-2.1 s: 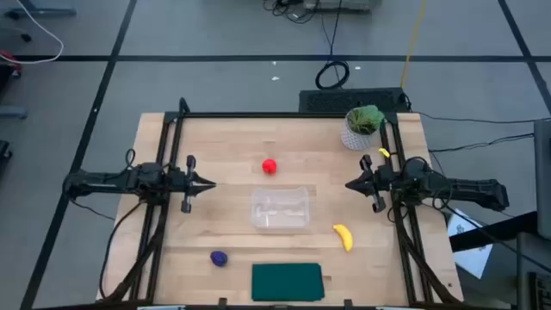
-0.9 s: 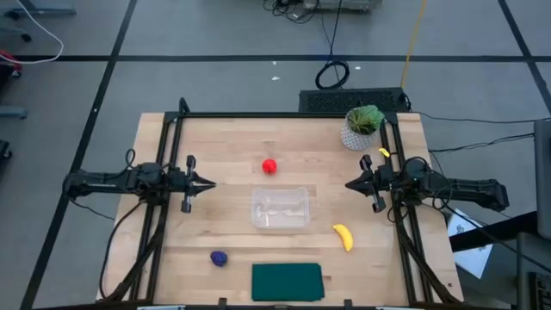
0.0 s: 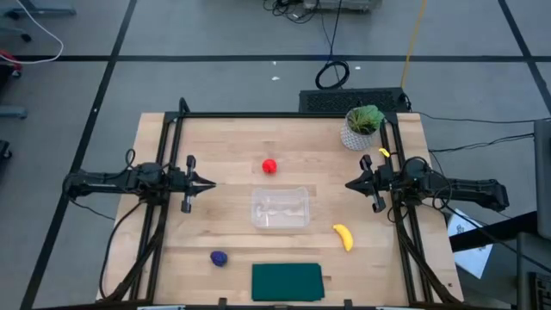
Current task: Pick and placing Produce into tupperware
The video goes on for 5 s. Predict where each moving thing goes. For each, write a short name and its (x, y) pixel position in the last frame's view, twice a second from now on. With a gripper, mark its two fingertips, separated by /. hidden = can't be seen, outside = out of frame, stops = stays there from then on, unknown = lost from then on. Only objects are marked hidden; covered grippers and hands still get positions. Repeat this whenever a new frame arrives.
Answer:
robot's left gripper: (216, 184)/(216, 186) (216, 184)/(216, 186) (216, 184)/(216, 186) (216, 184)/(216, 186) (215, 179)/(215, 181) (215, 175)/(215, 177) (218, 174)/(219, 176) (222, 177)/(222, 179) (223, 174)/(223, 176) (218, 159)/(219, 160) (216, 154)/(217, 156)

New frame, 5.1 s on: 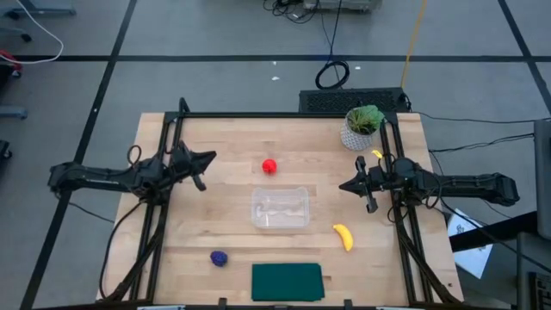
robot's left gripper: (217, 152)/(217, 153) (222, 148)/(223, 149) (239, 146)/(240, 148) (257, 141)/(258, 143) (269, 141)/(269, 142) (273, 130)/(273, 132) (276, 129)/(276, 131) (281, 133)/(281, 135) (280, 135)/(281, 136) (276, 141)/(276, 143) (278, 144)/(277, 145)

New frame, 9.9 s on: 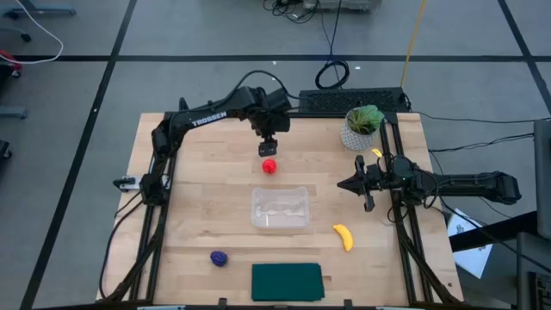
robot's left gripper: (274, 134)/(274, 148) (272, 130)/(272, 143) (272, 130)/(272, 144) (270, 131)/(269, 145) (271, 127)/(266, 141) (277, 127)/(270, 140) (283, 138)/(273, 149) (276, 148)/(264, 156) (281, 146)/(267, 162) (281, 148)/(268, 165) (277, 155)/(264, 171)

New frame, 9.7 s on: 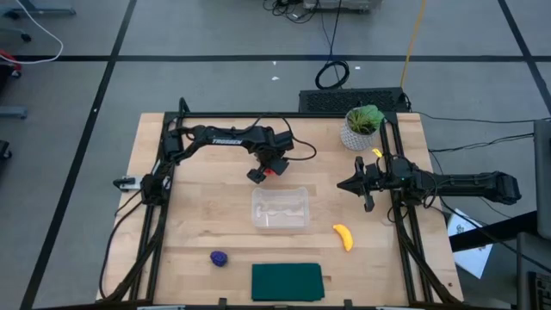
red toy strawberry: (269, 167) (269, 167) (269, 167) (268, 167) (267, 167) (268, 164) (273, 161) (281, 158) (285, 155) (286, 153) (285, 150)
robot's left gripper: (277, 162)/(265, 177) (277, 163)/(265, 178) (275, 165)/(267, 175) (275, 162)/(266, 174) (273, 162)/(265, 172) (272, 160)/(264, 169) (279, 154)/(271, 164) (284, 150)/(278, 162) (297, 151)/(291, 164) (296, 151)/(289, 164) (293, 143)/(288, 157)

